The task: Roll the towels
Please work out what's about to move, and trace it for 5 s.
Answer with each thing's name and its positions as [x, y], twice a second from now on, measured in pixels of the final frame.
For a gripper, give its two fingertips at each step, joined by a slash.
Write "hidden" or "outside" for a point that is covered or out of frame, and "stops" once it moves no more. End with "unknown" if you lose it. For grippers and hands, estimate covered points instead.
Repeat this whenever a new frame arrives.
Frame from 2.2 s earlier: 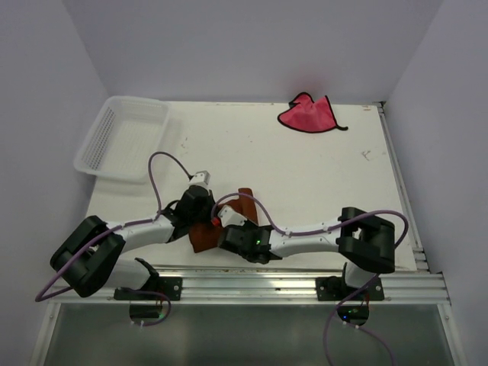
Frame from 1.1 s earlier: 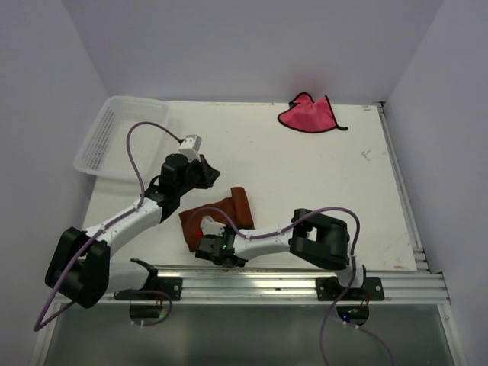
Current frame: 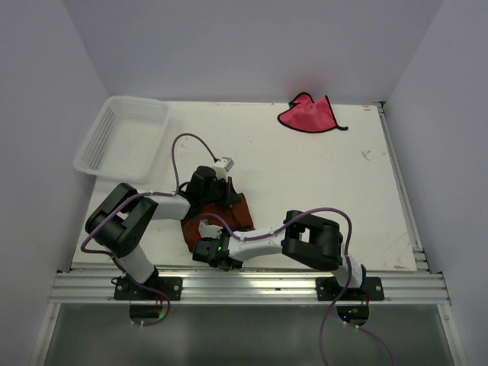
brown towel: [218, 222] [218, 223] [217, 225] [217, 226] [216, 228] [215, 229] [214, 232] [214, 231] [214, 229] [209, 230] [206, 233]
robot's left gripper: [240, 199]/[240, 199] [239, 198]/[239, 198] [239, 198]/[239, 198] [236, 199]/[236, 199] [235, 201]/[235, 201] [234, 201]/[234, 201] [232, 198]/[232, 198] [227, 185]/[227, 185] [222, 184]/[222, 184] [221, 184]/[221, 184] [221, 195]/[221, 195]
robot's right gripper: [248, 227]/[248, 227] [249, 222]/[253, 216] [253, 224]/[262, 217] [252, 212]/[263, 209] [239, 225]/[250, 222] [240, 227]/[248, 225] [244, 231]/[244, 231] [244, 230]/[244, 230] [241, 226]/[241, 225] [233, 229]/[233, 229] [229, 232]/[228, 232]

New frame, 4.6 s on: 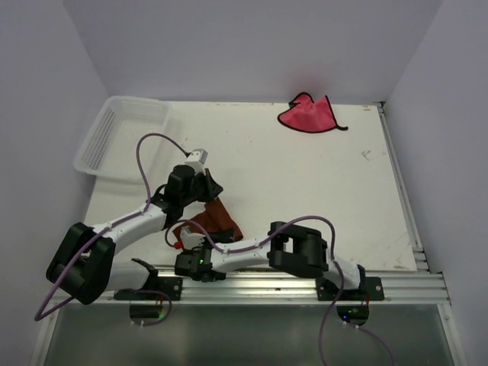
brown towel: [207, 230] [205, 234] [205, 234] [208, 232] [211, 230] [213, 226] [213, 220] [212, 219] [211, 221] [213, 222] [219, 233]
robot's left gripper: [221, 188]/[221, 188] [220, 194]/[220, 194] [217, 200]/[217, 200] [210, 206]/[210, 206] [210, 203]/[210, 203] [203, 198]/[203, 198] [197, 189]/[197, 189] [221, 164]/[221, 164] [237, 199]/[237, 199] [233, 198]/[233, 198] [231, 198]/[231, 198]
robot's right gripper: [231, 230]/[231, 230] [228, 232]/[228, 232] [230, 230]/[230, 230] [239, 229]/[239, 229] [242, 232]/[242, 232] [239, 230]/[239, 230] [237, 221]/[237, 221] [237, 219]/[237, 219] [233, 217]/[233, 217] [236, 218]/[236, 214] [243, 220]/[249, 209]

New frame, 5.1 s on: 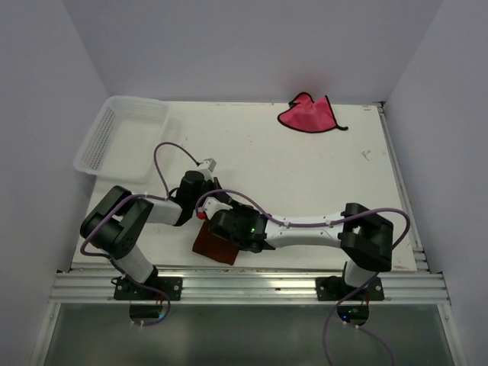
brown towel: [220, 235] [221, 236] [222, 237] [223, 242] [224, 241] [224, 239] [224, 238] [232, 226] [230, 221] [228, 225] [229, 227]
robot's left gripper: [231, 198]/[231, 198] [228, 199]/[228, 199] [229, 200]/[229, 200] [231, 207]/[231, 207] [231, 207]/[231, 207] [230, 207]/[230, 207] [232, 190]/[232, 190] [230, 182]/[230, 182] [228, 176]/[228, 176] [230, 184]/[230, 184] [228, 205]/[228, 205]
robot's right gripper: [241, 220]/[248, 208] [246, 226]/[254, 213] [244, 211]/[256, 201] [233, 214]/[243, 207] [233, 220]/[242, 213] [236, 224]/[237, 223] [238, 222]/[239, 221] [251, 207]/[252, 206] [245, 213]/[245, 212] [237, 221]/[237, 219] [237, 222]/[238, 221]

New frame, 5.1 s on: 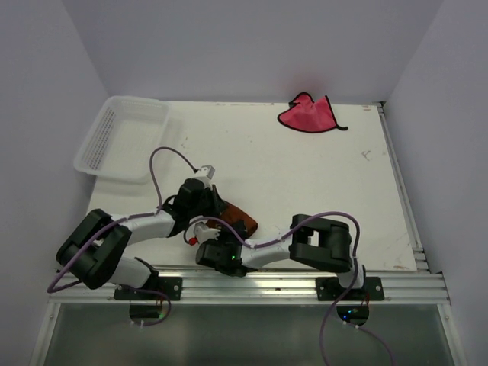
brown towel: [230, 227] [230, 229] [230, 230] [228, 230] [226, 231] [226, 231] [229, 229] [236, 219] [239, 213] stops
robot's left gripper: [226, 205]/[226, 205] [229, 204]/[229, 204] [228, 204]/[228, 204] [227, 204]/[227, 204] [226, 204]/[226, 204] [225, 204]/[225, 204] [220, 197]/[220, 197] [219, 185]/[219, 185] [212, 184]/[212, 184] [227, 173]/[227, 173] [243, 195]/[243, 195]
robot's right gripper: [239, 222]/[240, 221] [241, 220]/[247, 212] [254, 196]/[265, 189] [235, 216]/[247, 210] [230, 222]/[240, 216] [236, 224]/[241, 221] [238, 228]/[241, 225] [252, 213]/[255, 210] [249, 215]/[251, 212] [247, 216]/[248, 213] [247, 217]/[248, 214]

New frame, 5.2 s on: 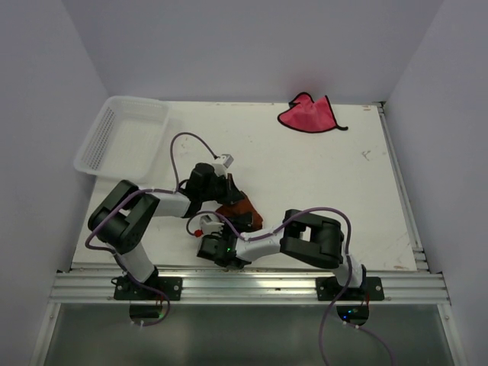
brown towel: [239, 214] [241, 217] [239, 219] [238, 221] [237, 221] stops
robot's left gripper: [244, 197]/[244, 197] [244, 197]/[244, 197] [241, 198]/[241, 198] [240, 199]/[240, 199] [239, 200]/[239, 200] [238, 201]/[238, 201] [238, 201]/[238, 201] [238, 201]/[238, 201] [239, 193]/[239, 193] [236, 194]/[236, 194] [237, 210]/[237, 210]
robot's right gripper: [247, 218]/[249, 213] [247, 223]/[255, 213] [249, 227]/[261, 218] [243, 218]/[256, 213] [242, 216]/[256, 210] [247, 209]/[262, 205] [238, 218]/[251, 215] [245, 220]/[250, 218] [250, 221]/[256, 217] [245, 226]/[249, 220] [245, 228]/[250, 220]

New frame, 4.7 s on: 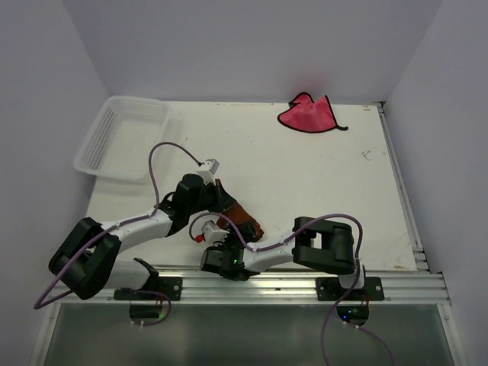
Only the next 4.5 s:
robot's left gripper: [236, 201]/[236, 201] [237, 212]/[237, 212] [236, 212]/[236, 212] [235, 212]/[235, 212] [235, 213]/[235, 213] [233, 213]/[233, 213] [228, 208]/[228, 208] [224, 206]/[224, 206] [229, 203]/[229, 203] [230, 209]/[230, 209]
robot's right gripper: [245, 227]/[249, 221] [245, 230]/[252, 218] [246, 226]/[260, 214] [253, 211]/[264, 205] [241, 229]/[253, 222] [241, 231]/[245, 228] [243, 229]/[246, 226] [238, 231]/[240, 227] [238, 231]/[240, 228] [236, 231]/[243, 223]

